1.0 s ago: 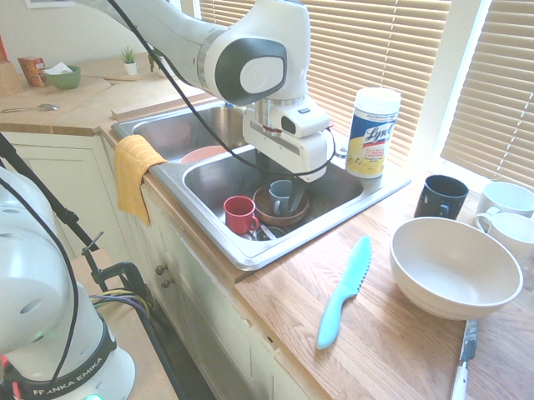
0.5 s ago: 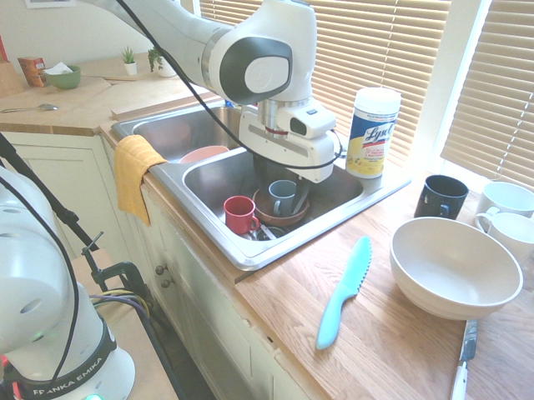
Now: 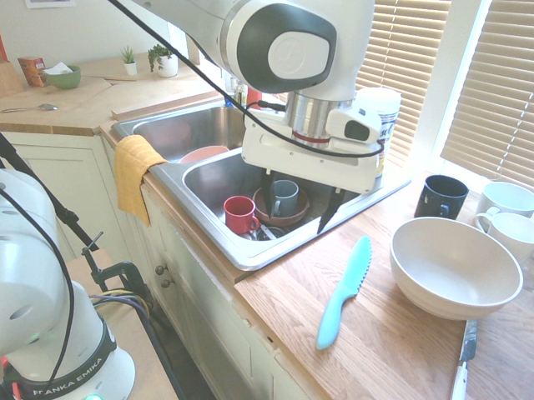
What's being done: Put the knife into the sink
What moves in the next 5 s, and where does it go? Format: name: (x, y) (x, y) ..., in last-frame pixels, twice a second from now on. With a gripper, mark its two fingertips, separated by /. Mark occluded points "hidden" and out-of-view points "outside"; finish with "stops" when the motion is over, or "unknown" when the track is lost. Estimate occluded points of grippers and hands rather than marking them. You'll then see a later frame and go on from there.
light blue plastic knife: (345, 292) (345, 292) (345, 292) (345, 292) (345, 292) (345, 292) (345, 292) (341, 292) (344, 289) (363, 248) (364, 184)
gripper: (323, 230)/(277, 217) (355, 266)/(307, 254) (364, 285)/(315, 273) (362, 293)/(315, 280) (363, 303)/(317, 289) (365, 303)/(319, 288) (364, 301)/(320, 287) (355, 297)/(329, 288) (348, 294)/(338, 290) (376, 255)/(366, 252) (375, 186)/(366, 183)

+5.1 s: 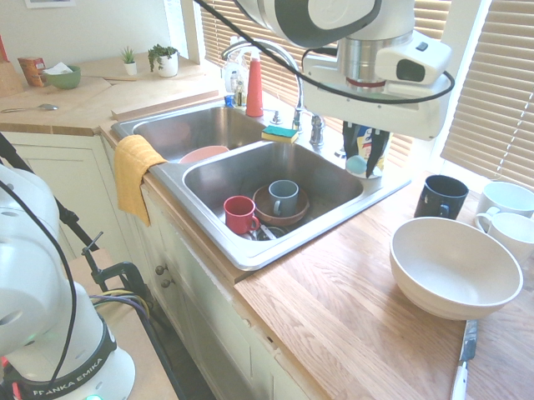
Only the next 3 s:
light blue plastic knife: (359, 165) (319, 177) (296, 201) (276, 222) (275, 231) (275, 234) hidden
gripper: (367, 172)/(359, 170) (317, 185)/(313, 182) (285, 205)/(281, 203) (277, 222)/(274, 219) (272, 235)/(270, 232) (272, 237)/(269, 233) (282, 222)/(273, 212)

